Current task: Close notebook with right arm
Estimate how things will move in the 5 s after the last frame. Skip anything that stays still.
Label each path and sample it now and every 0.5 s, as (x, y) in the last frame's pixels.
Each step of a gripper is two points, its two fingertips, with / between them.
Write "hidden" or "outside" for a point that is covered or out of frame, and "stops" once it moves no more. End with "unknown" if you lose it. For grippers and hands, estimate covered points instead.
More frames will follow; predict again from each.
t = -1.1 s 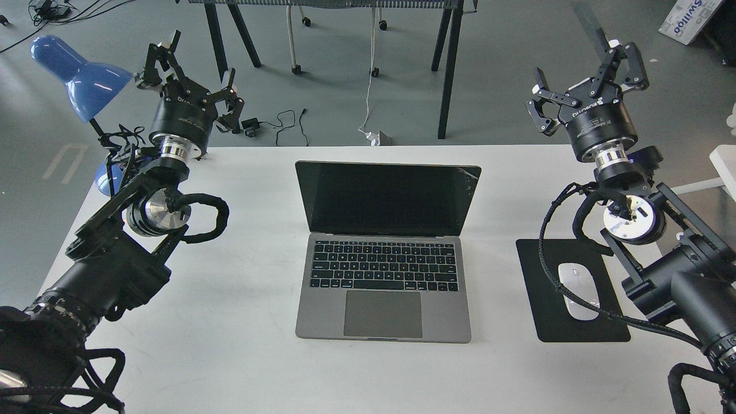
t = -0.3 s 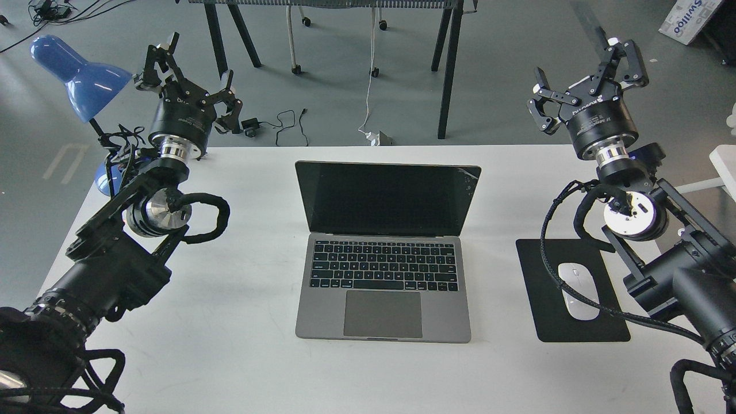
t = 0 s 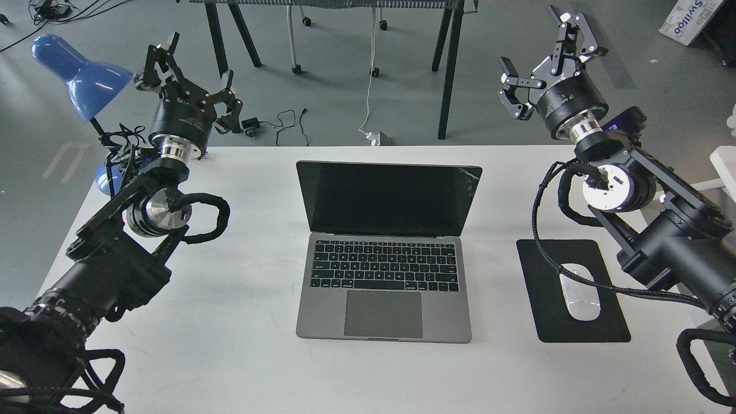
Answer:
gray laptop: (385, 250) (385, 250) (385, 250) (385, 250) (385, 250) (385, 254) (385, 267) (384, 279) (383, 285) stops
robot's right gripper: (546, 6)/(502, 55) (493, 17)/(479, 68) (455, 61)/(461, 104) (426, 74)/(440, 112) (421, 91)/(434, 129) (411, 101)/(424, 139) (377, 129)/(392, 167) (359, 179)/(374, 217) (364, 229)/(384, 261) (373, 259)/(400, 282) (376, 274)/(406, 291)

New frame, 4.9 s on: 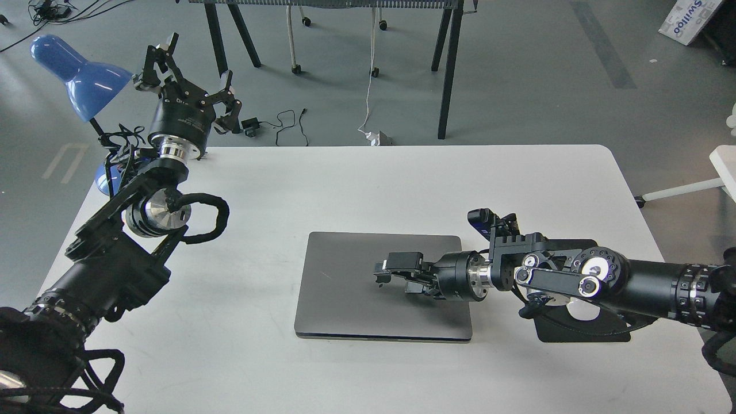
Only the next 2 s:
robot's right gripper: (376, 271)/(405, 289) (370, 264)/(399, 280) (397, 97)/(407, 135) (511, 5)/(477, 55) (536, 10)/(487, 56)

